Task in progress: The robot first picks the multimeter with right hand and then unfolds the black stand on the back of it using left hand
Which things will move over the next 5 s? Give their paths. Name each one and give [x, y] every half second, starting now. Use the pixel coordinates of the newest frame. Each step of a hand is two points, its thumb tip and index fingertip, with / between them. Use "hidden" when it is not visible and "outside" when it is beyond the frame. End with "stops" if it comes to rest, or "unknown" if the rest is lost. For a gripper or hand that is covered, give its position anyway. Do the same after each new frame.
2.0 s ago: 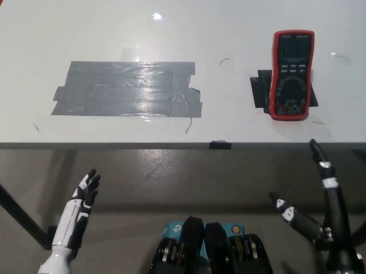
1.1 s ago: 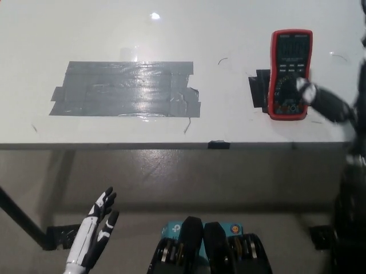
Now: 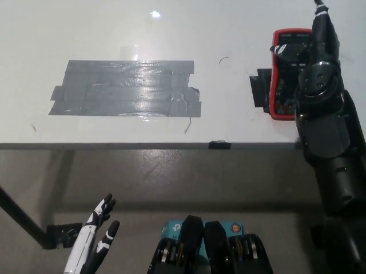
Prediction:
red multimeter: [292, 74] [292, 74] [292, 74] [291, 74] [295, 73] [299, 70] [289, 59] [295, 29] [297, 84] [281, 97] [278, 72]
left hand: [117, 223]/[110, 195] [118, 224]/[110, 195] [119, 222]/[110, 194] [119, 220]/[111, 191] [119, 216]/[111, 187] [118, 212]/[110, 182] [120, 212]/[110, 182] [122, 210]/[112, 176] [119, 176]/[121, 127] [140, 119]/[139, 42] [147, 107]/[161, 12]
right hand: [272, 49]/[316, 0] [269, 63]/[315, 20] [267, 65]/[314, 23] [265, 63]/[311, 21] [272, 50]/[317, 22] [285, 42]/[331, 29] [296, 26]/[331, 34] [322, 6]/[337, 0] [325, 57]/[326, 60] [313, 68]/[306, 67] [322, 34]/[292, 22]

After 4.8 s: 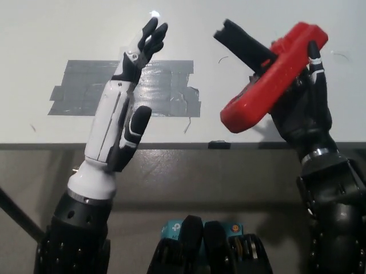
red multimeter: [274, 78] [284, 64] [283, 94] [273, 111] [268, 117] [276, 112] [283, 107] [287, 101] [301, 90] [317, 73] [330, 57]
left hand: [145, 109]/[154, 19] [150, 104]/[170, 0] [150, 120]/[173, 0] [166, 137]/[184, 1] [180, 148]/[194, 20] [176, 161]/[187, 27] [168, 172]/[180, 29] [166, 185]/[180, 37] [182, 217]/[194, 57] [216, 255]/[226, 84] [250, 273]/[252, 114]
right hand: [312, 43]/[293, 37] [336, 20]/[292, 0] [333, 48]/[280, 15] [320, 65]/[266, 29] [314, 70]/[260, 33] [324, 65]/[269, 28] [331, 59]/[275, 23] [336, 52]/[278, 15] [353, 45]/[291, 4] [365, 40]/[311, 0] [365, 28]/[333, 0]

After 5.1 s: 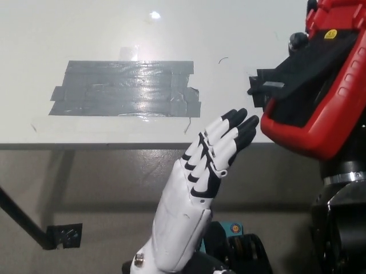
red multimeter: [333, 54] [337, 53] [323, 61] [314, 64] [332, 55] [340, 45] [342, 55] [325, 71] [312, 74] [335, 42] [335, 33]
left hand: [257, 273]/[256, 119] [260, 273]/[256, 118] [263, 269]/[251, 57] [275, 250]/[275, 71] [268, 248]/[266, 94] [274, 262]/[270, 109] [249, 247]/[230, 76] [238, 256]/[229, 65] [267, 255]/[261, 99] [289, 273]/[278, 144] [263, 273]/[250, 146]
right hand: [365, 26]/[337, 0] [365, 26]/[343, 0] [365, 35]/[326, 0] [365, 40]/[317, 0] [365, 30]/[340, 0] [365, 20]/[352, 0] [365, 31]/[352, 0] [365, 46]/[332, 0] [365, 50]/[317, 0] [365, 14]/[346, 0] [365, 0]/[350, 0]

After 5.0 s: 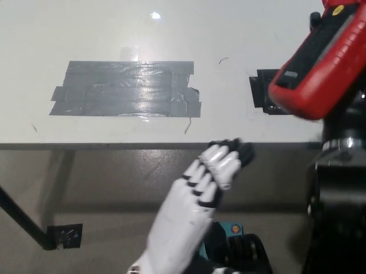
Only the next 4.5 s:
red multimeter: [335, 33] [323, 56] [299, 96] [296, 87] [281, 72] [269, 71] stops
left hand: [263, 273]/[250, 146] [236, 273]/[221, 168] [227, 273]/[213, 185] [227, 273]/[214, 195] [228, 273]/[214, 196] [226, 273]/[212, 194] [211, 247]/[199, 163] [189, 203]/[180, 126] [164, 176]/[153, 118] [126, 191]/[120, 150]
right hand: [365, 0]/[350, 0] [342, 18]/[336, 10] [288, 70]/[318, 62] [271, 68]/[309, 45] [257, 69]/[292, 23] [248, 89]/[271, 40] [250, 63]/[279, 19] [252, 69]/[284, 0] [246, 162]/[281, 94] [266, 196]/[304, 140]

